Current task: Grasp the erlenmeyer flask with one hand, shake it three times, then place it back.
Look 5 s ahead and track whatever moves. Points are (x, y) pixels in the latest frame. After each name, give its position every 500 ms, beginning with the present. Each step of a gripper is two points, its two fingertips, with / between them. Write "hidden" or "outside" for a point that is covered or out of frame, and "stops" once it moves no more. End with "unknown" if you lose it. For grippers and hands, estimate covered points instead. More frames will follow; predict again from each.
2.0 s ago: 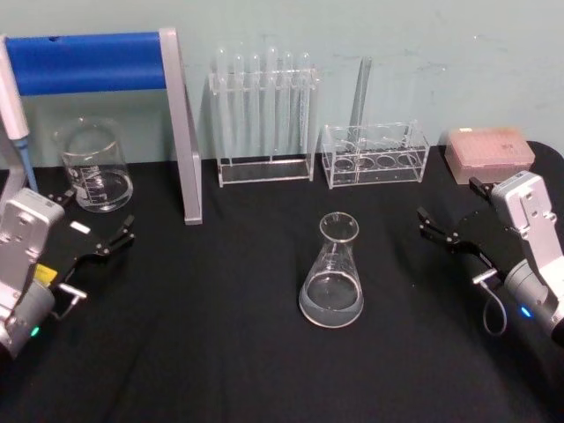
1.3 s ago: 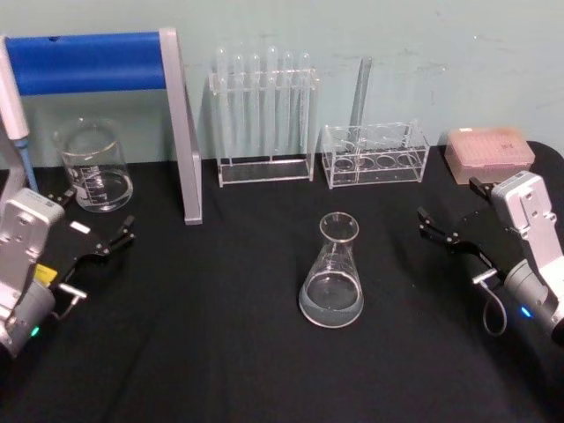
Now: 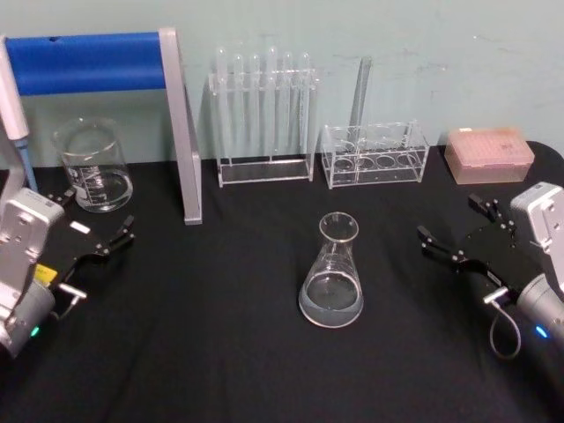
glass erlenmeyer flask: (332, 274) (332, 274) (332, 274) (332, 274) (332, 274) (332, 274) (332, 274) (334, 273) (341, 256) (346, 234) (340, 231)
robot's right gripper: (424, 228)/(473, 199) (401, 251)/(447, 216) (368, 270)/(410, 234) (339, 269)/(379, 233) (320, 256)/(361, 221) (310, 249)/(352, 215) (312, 248)/(349, 217) (321, 240)/(341, 223) (327, 226)/(347, 210) (346, 178)/(368, 163) (347, 175)/(369, 160)

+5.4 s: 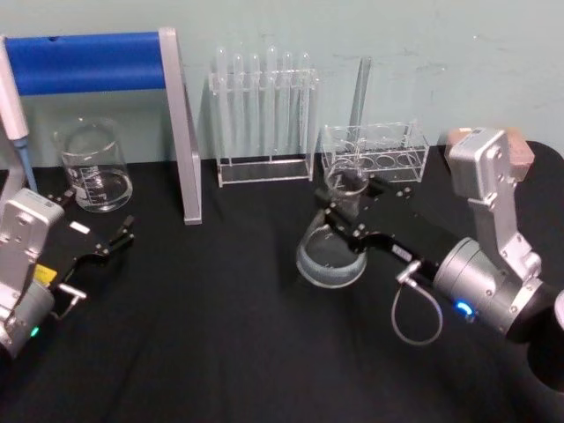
glass erlenmeyer flask: (335, 229) (293, 271) (298, 263) (324, 240) (362, 209) (385, 191) (345, 226) (305, 261) (305, 258) (347, 219) (390, 187)
robot's right gripper: (324, 192)/(345, 175) (277, 239)/(296, 217) (270, 245)/(290, 222) (320, 191)/(341, 174) (375, 152)/(399, 139) (379, 152)/(402, 140) (320, 192)/(341, 175) (285, 229)/(305, 208) (286, 230)/(305, 208) (336, 179)/(358, 163) (386, 146)/(409, 134)

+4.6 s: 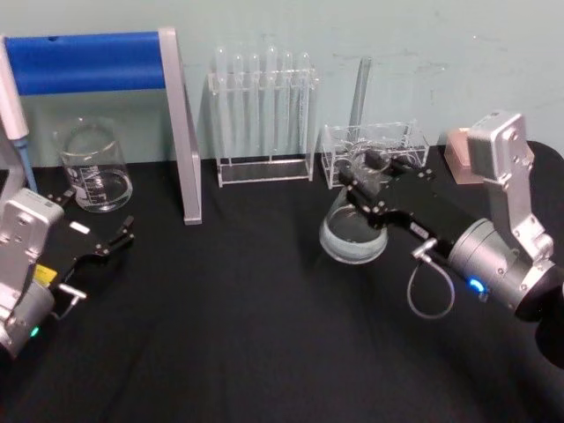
glass erlenmeyer flask: (357, 210) (398, 182) (403, 178) (362, 205) (321, 234) (320, 234) (341, 216) (362, 198) (391, 180) (399, 176) (384, 187)
robot's right gripper: (347, 171)/(369, 156) (394, 142)/(417, 130) (401, 139)/(425, 129) (351, 165)/(374, 151) (307, 197)/(328, 180) (280, 227)/(300, 205) (286, 221)/(307, 199) (339, 171)/(361, 155) (387, 139)/(411, 127) (397, 136)/(421, 125) (367, 155)/(390, 141)

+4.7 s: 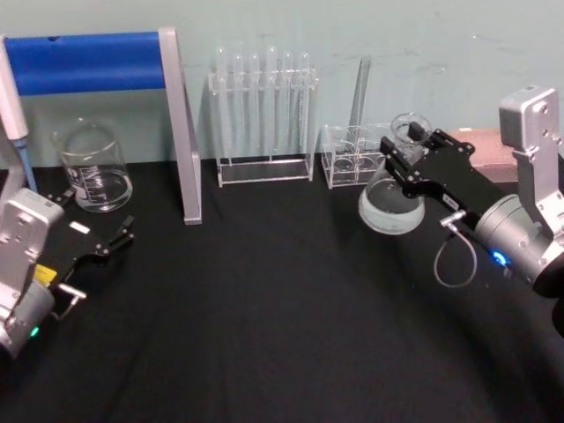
glass erlenmeyer flask: (396, 178) (375, 193) (355, 209) (351, 222) (346, 238) (341, 258) (339, 267) (338, 273) stops
robot's right gripper: (388, 141)/(412, 129) (355, 164)/(377, 149) (345, 171)/(367, 156) (341, 184)/(362, 169) (335, 202)/(356, 187) (327, 225)/(347, 210) (325, 234)/(344, 219) (324, 240)/(343, 224) (324, 240)/(343, 224) (320, 242)/(347, 221) (313, 249)/(355, 215)

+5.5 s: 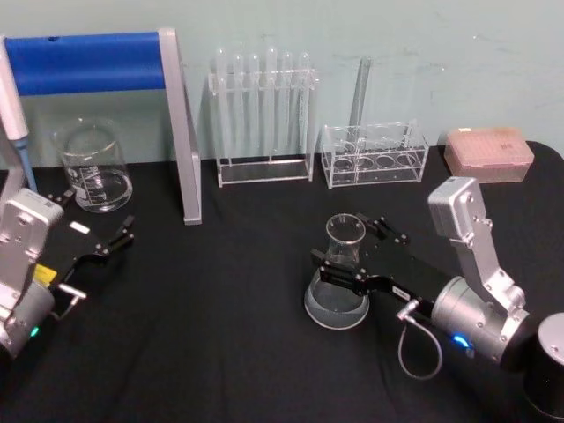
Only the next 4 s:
robot's right gripper: (317, 252)/(359, 219) (337, 275)/(377, 238) (369, 269)/(410, 235) (403, 226)/(450, 200) (416, 183)/(468, 160) (408, 186)/(460, 162) stops

